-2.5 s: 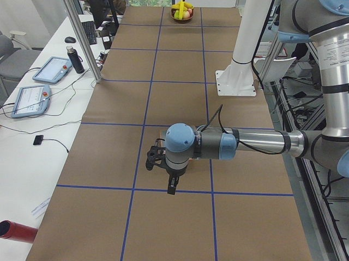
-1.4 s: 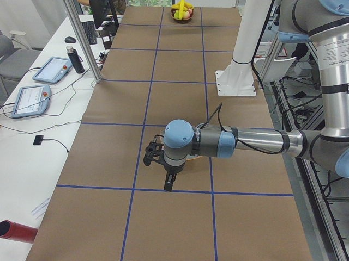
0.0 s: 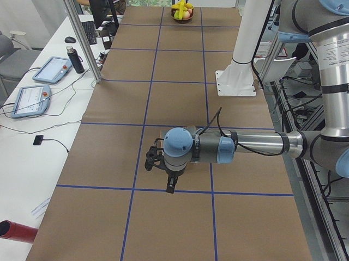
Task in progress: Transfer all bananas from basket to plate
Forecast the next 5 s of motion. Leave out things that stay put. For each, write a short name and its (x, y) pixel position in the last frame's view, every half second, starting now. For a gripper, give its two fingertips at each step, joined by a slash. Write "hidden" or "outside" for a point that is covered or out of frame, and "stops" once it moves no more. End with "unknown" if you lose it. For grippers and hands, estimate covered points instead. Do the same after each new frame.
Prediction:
yellow banana: (182, 9) (181, 9) (177, 8) (172, 6) (166, 5) (161, 9) (156, 16) (154, 28) (154, 42) (157, 45) (160, 49)
robot's left gripper: (171, 188)/(176, 168) (171, 188)/(176, 168) (172, 188)/(177, 168) (170, 186)/(175, 166) (154, 174)/(162, 156) (136, 155)/(146, 138) (143, 129)/(153, 114) (151, 96)/(154, 80) (155, 74)/(153, 58) (158, 65)/(152, 52) (162, 57)/(155, 45)
robot's right gripper: (187, 5)/(180, 2) (187, 7)/(180, 5) (184, 7)/(180, 6) (179, 4)/(176, 3) (172, 1)/outside (163, 3)/(160, 2) (159, 14)/(157, 12) (158, 28)/(157, 26) (161, 41)/(159, 39) (164, 48)/(161, 43) (168, 50)/(165, 46)

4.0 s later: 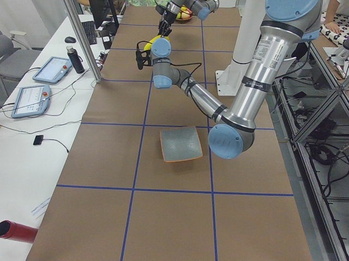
yellow banana: (154, 42) (157, 45) (160, 49) (161, 50) (162, 50) (162, 55) (162, 60) (169, 81) (177, 103) (182, 121) (180, 130)
robot's left gripper: (155, 75)/(153, 59) (157, 66)/(152, 52) (161, 58)/(154, 45) (165, 57)/(158, 45) (165, 55)/(162, 50) (165, 54)/(162, 50) (164, 62)/(161, 58) (171, 78)/(168, 73) (181, 104)/(180, 98) (185, 126)/(185, 120) (183, 133)/(183, 127)
robot's right gripper: (161, 40)/(158, 38) (164, 47)/(161, 43) (167, 50)/(165, 46) (170, 51)/(167, 47) (170, 51)/(167, 47) (172, 51)/(167, 43) (168, 46)/(162, 38) (160, 36)/(155, 30) (155, 26)/(150, 20) (155, 18)/(149, 13) (156, 17)/(150, 12)

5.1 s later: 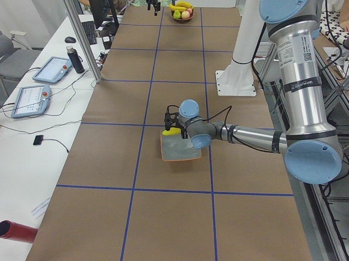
yellow banana: (179, 131) (179, 137) (179, 143) (179, 145) (181, 143) stops
robot's left gripper: (183, 134)/(183, 128) (181, 137)/(181, 127) (178, 138)/(177, 125) (174, 136)/(173, 121) (171, 136)/(171, 120) stops
robot's right gripper: (156, 17)/(150, 12) (156, 17)/(150, 12) (156, 17)/(150, 12) (157, 15)/(151, 10) (164, 7)/(159, 3) (176, 3)/outside (184, 3)/outside (185, 4)/(187, 0) (187, 5)/(189, 2) (188, 6)/(190, 3) (188, 7)/(189, 4)

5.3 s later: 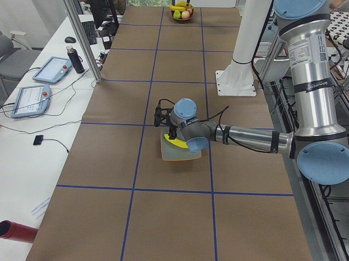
yellow banana: (178, 8) (177, 5) (177, 3) hidden hidden hidden (151, 3) (149, 17) (147, 30) (153, 36) (159, 42)
robot's left gripper: (170, 135)/(171, 119) (170, 135)/(171, 119) (170, 136)/(171, 120) (170, 136)/(172, 120) (170, 134)/(171, 118) (161, 112)/(165, 96) (161, 81)/(164, 66) (166, 70)/(165, 55) (166, 62)/(163, 47) (164, 62)/(160, 48) (160, 58)/(153, 45)
robot's right gripper: (188, 7)/(189, 5) (186, 7)/(187, 5) (183, 4)/(184, 2) outside outside outside (160, 1)/outside (157, 12)/(155, 12) (157, 29)/(155, 29) (163, 43)/(161, 43) (170, 47)/(168, 47)

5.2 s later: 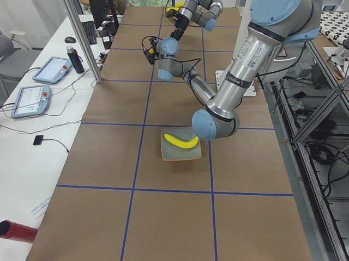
yellow banana: (161, 45) (162, 45) (163, 46) (164, 54) (165, 65) (169, 98) (174, 133) (176, 138) (177, 142) (178, 146) (179, 146)
robot's left gripper: (159, 58)/(152, 45) (159, 57)/(153, 45) (158, 53)/(155, 47) (157, 54)/(154, 48) (157, 69)/(154, 63) (161, 105)/(159, 99) (171, 137)/(171, 130) (172, 146)/(172, 138) (171, 149)/(172, 134) (170, 140)/(171, 124) (168, 137)/(169, 122)
robot's right gripper: (172, 47)/(170, 47) (174, 47)/(171, 47) (174, 46)/(171, 47) (173, 43)/(168, 44) (161, 34)/(158, 34) (160, 27)/(157, 24) (164, 21)/(160, 18) (165, 17)/(161, 14) (165, 15)/(161, 12) (166, 11)/(162, 8) (170, 10)/(166, 6)

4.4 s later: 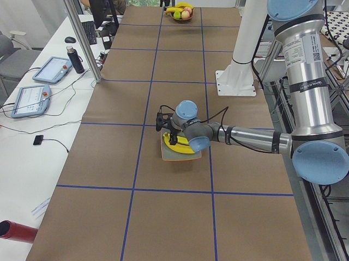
yellow banana: (174, 10) (174, 10) (174, 10) (174, 10) (174, 9) (174, 9) (171, 7) (166, 9) (159, 13) (152, 18) (151, 26)
robot's left gripper: (170, 142)/(171, 126) (168, 137)/(169, 122) (167, 137)/(169, 121) (166, 136)/(168, 120) (165, 134)/(167, 119) (165, 133)/(167, 118) (165, 134)/(167, 119) (164, 132)/(166, 117) (159, 109)/(163, 94) (162, 83)/(164, 69) (164, 65)/(164, 50)
robot's right gripper: (165, 12)/(162, 9) (170, 10)/(166, 6) (168, 8)/(166, 2) (170, 11)/(169, 4) (173, 13)/(172, 6) (174, 13)/(173, 9) (172, 12)/(172, 9) (166, 8)/(165, 4) (155, 5)/(154, 2) (148, 14)/(146, 12) (154, 26)/(152, 26)

